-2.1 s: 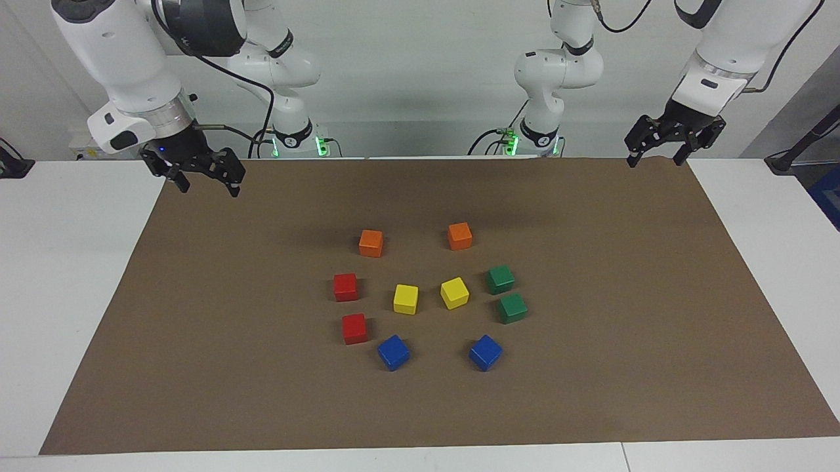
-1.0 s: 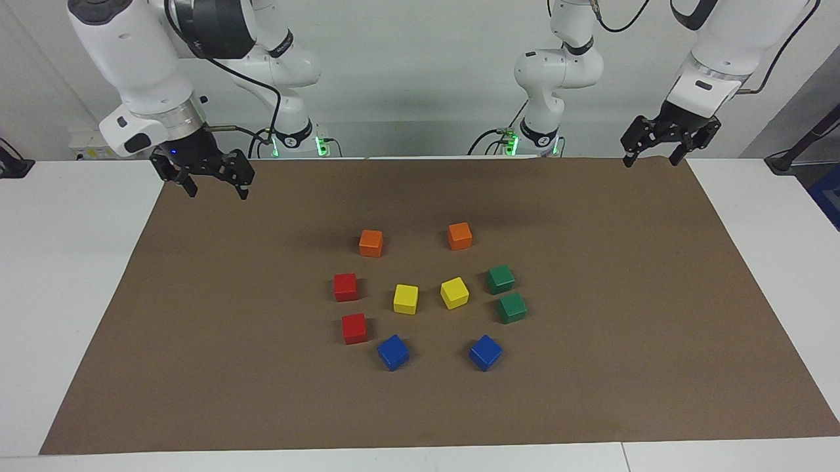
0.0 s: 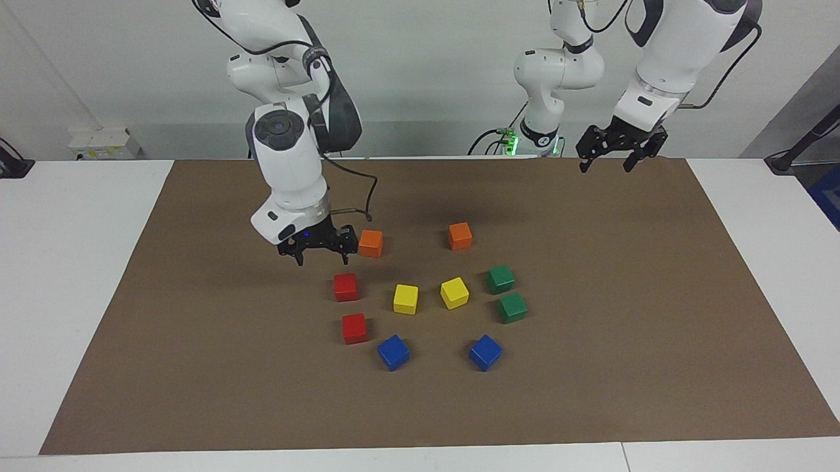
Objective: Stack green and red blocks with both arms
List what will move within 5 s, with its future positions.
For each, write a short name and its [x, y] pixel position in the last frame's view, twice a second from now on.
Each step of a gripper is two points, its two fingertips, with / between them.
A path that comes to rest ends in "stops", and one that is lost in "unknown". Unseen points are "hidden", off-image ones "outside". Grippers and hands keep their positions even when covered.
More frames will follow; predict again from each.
red block: [345, 287] [345, 287] [345, 287] [341, 287] [304, 287] [238, 281] [240, 282] [239, 284] [234, 285] stops
green block: [500, 279] [500, 279] [500, 279] [500, 279] [500, 279] [500, 279] [500, 279] [500, 279] [501, 279] [593, 231] [647, 223]
robot's left gripper: [571, 181]/[610, 181] [519, 220]/[555, 218] [505, 258]/[538, 252] [502, 263]/[534, 254] [487, 281]/[518, 271] [483, 284]/[513, 274] [484, 288]/[512, 279] [490, 289]/[508, 284] [494, 286]/[512, 281] [576, 235]/[598, 233] [636, 226]/[657, 226]
robot's right gripper: [311, 273]/[351, 272] [316, 274]/[354, 272] [329, 287]/[365, 284] [335, 291]/[361, 289] [296, 289]/[318, 288] [227, 281]/[250, 279] [232, 283]/[254, 281] [229, 286]/[251, 284] [222, 285]/[244, 283] stops

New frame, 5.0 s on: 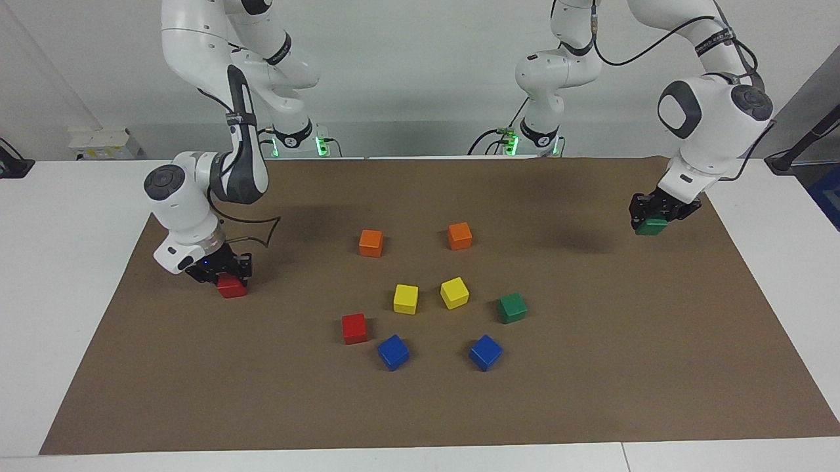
red block: [354, 329] [354, 329] [354, 329] [354, 329] [354, 329] [354, 329] [354, 329] [354, 329] [321, 308] [282, 283] [244, 261]
green block: [650, 223] [640, 235] [627, 251] stops
robot's left gripper: [636, 227]/[657, 227] [618, 244]/[638, 244] [615, 257]/[634, 257] [612, 257]/[630, 256] [611, 257]/[630, 256] [625, 247]/[661, 248] [568, 262]/[604, 256] [513, 293]/[547, 284] [504, 313]/[536, 302] [497, 315]/[528, 304] [501, 314]/[519, 308]
robot's right gripper: [222, 287]/[243, 284] [217, 287]/[246, 283] [199, 275]/[239, 269] [256, 274]/[300, 273] [304, 309]/[346, 307] [330, 317]/[371, 314] [333, 327]/[374, 324] [332, 330]/[371, 327] [341, 332]/[365, 330] [298, 302]/[322, 301] [229, 257]/[253, 255]

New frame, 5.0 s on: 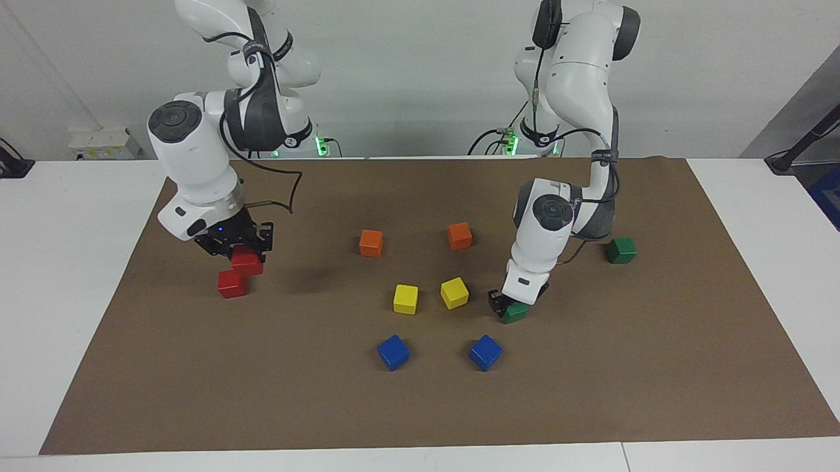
red block: [245, 261] [234, 264] [222, 267] [219, 269] [219, 274] [219, 277] [217, 277] [219, 275] [221, 272] stops
green block: [513, 308] [570, 273] [627, 238] [641, 231] [639, 235] [636, 238] stops
robot's left gripper: [501, 315]/[519, 309] [511, 307]/[530, 300] [614, 239]/[636, 236] [635, 234]/[656, 233] [623, 238]/[642, 237] [622, 241]/[640, 239] [619, 244]/[637, 243] [618, 245]/[636, 244] [617, 245]/[635, 244] [611, 242]/[643, 241] [629, 235]/[665, 235]
robot's right gripper: [232, 259]/[257, 257] [209, 260]/[232, 257] [211, 271]/[235, 267] [211, 273]/[234, 269] [212, 279]/[235, 275] [210, 280]/[233, 276] [210, 278]/[232, 274] [213, 277]/[235, 273] [214, 276]/[236, 272] [210, 276]/[241, 270] [201, 274]/[241, 267]

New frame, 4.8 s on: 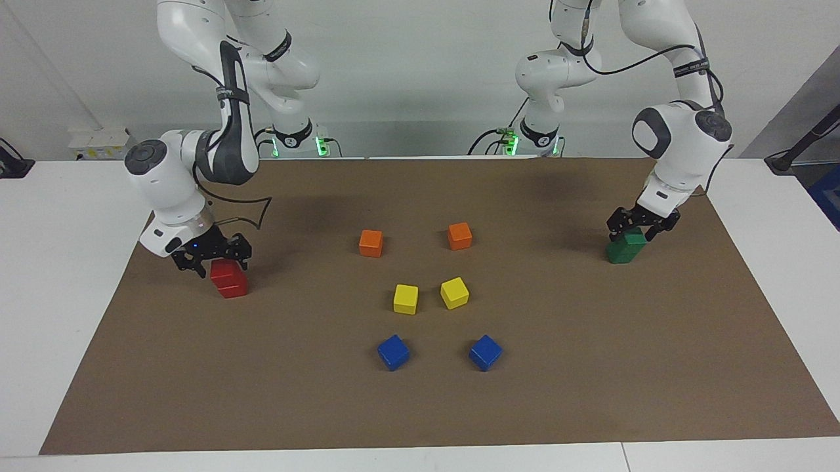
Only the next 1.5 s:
robot's left gripper: [619, 238]/[653, 238] [646, 224]/[684, 225] [660, 196]/[700, 195] [650, 173]/[692, 173]
robot's right gripper: [204, 275]/[243, 268] [187, 262]/[229, 255] [182, 219]/[227, 212] [178, 185]/[225, 181]

